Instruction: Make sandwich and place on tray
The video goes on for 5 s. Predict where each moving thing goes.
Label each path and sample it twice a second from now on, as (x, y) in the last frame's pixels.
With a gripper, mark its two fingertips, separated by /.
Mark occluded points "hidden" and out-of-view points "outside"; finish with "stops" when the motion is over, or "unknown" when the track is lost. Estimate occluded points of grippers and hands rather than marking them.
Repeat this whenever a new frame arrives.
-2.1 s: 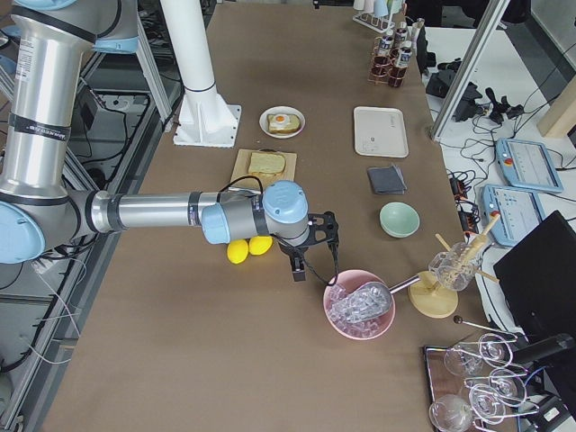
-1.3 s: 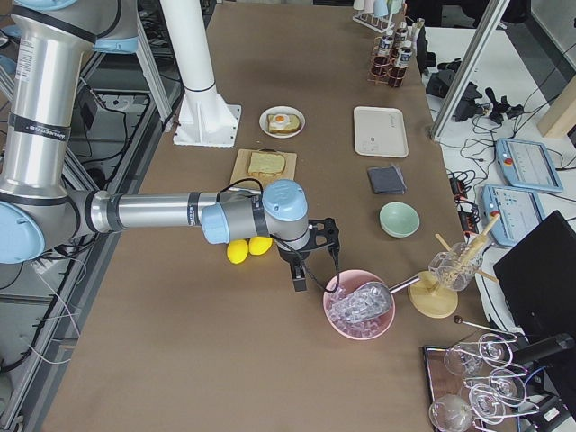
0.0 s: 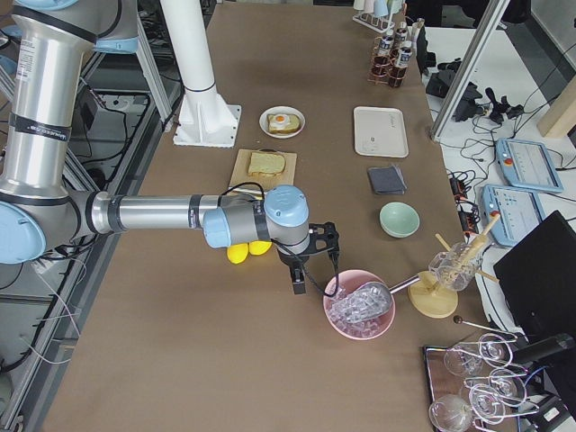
plain bread slice: (267, 164) hidden hidden hidden (267, 164) (267, 164) (267, 164) (270, 158) (275, 144) (281, 130) (284, 121)
robot's right gripper: (296, 258)/(300, 288) (296, 227)/(300, 256) (291, 183)/(292, 209) (282, 158)/(279, 180) (274, 157)/(271, 174) (269, 163)/(266, 177) (267, 166)/(265, 178) (266, 168)/(266, 170) (274, 147)/(273, 148) (282, 118)/(282, 119) (288, 106)/(284, 119)

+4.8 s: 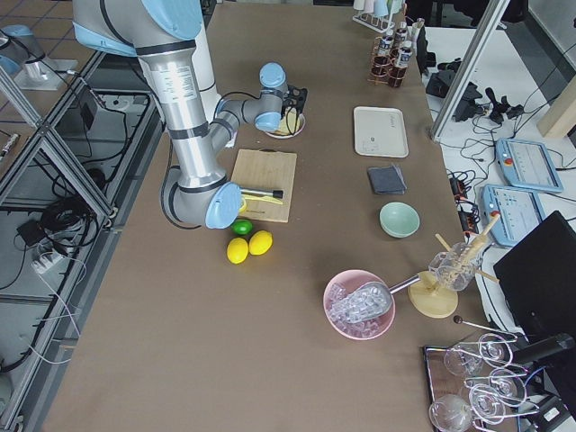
plain bread slice: (284, 121) (283, 121) (283, 121) (283, 121) (283, 121) (283, 121) (281, 122) (283, 123) (312, 114) (349, 116) (373, 119)
round white plate: (282, 122) (282, 122) (282, 122) (282, 122) (282, 122) (282, 122) (281, 123) (283, 123) (312, 113) (348, 115) (371, 118)
bread slice with fried egg: (284, 122) hidden (284, 122) (284, 122) (284, 122) (284, 122) (282, 124) (284, 125) (312, 116) (349, 118) (371, 121)
robot's left gripper: outside outside/(313, 1) (317, 27)/(317, 33) (300, 68)/(301, 74) (289, 91)/(288, 97) (283, 100)/(282, 105) (280, 105)/(280, 108) (281, 107)/(281, 107) (304, 98)/(304, 98) (342, 98)/(342, 98) (363, 106)/(363, 106)
robot's right gripper: (284, 110)/(284, 113) (295, 106)/(289, 124) (311, 121)/(306, 142) (318, 158)/(316, 182) (311, 191)/(310, 216) (307, 201)/(306, 227) (305, 205)/(304, 231) stops

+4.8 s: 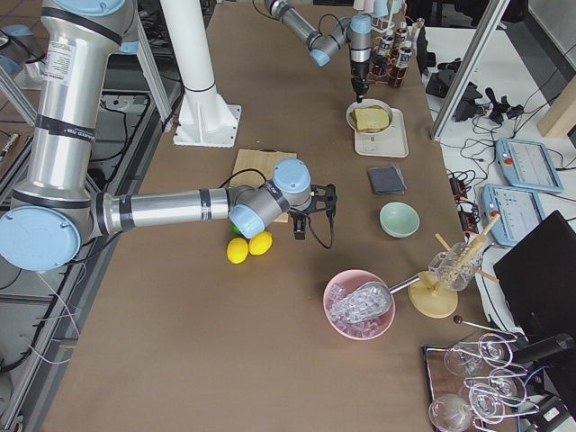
plain bread slice: (371, 118) (375, 120) (380, 123) stops
round white plate: (369, 116) (373, 120) (376, 123) stops
bread slice with fried egg: (370, 120) (373, 122) (377, 125) stops
robot's left gripper: (357, 102)/(357, 102) (367, 108)/(367, 108) (362, 97)/(369, 102) (351, 66)/(354, 74) (344, 23)/(341, 33) outside/(326, 4) outside outside stops
robot's right gripper: (302, 206)/(301, 233) (302, 205)/(302, 232) (301, 206)/(301, 233) (301, 211)/(300, 238) (301, 227)/(301, 255) (296, 257)/(298, 287) (293, 268)/(295, 299) stops

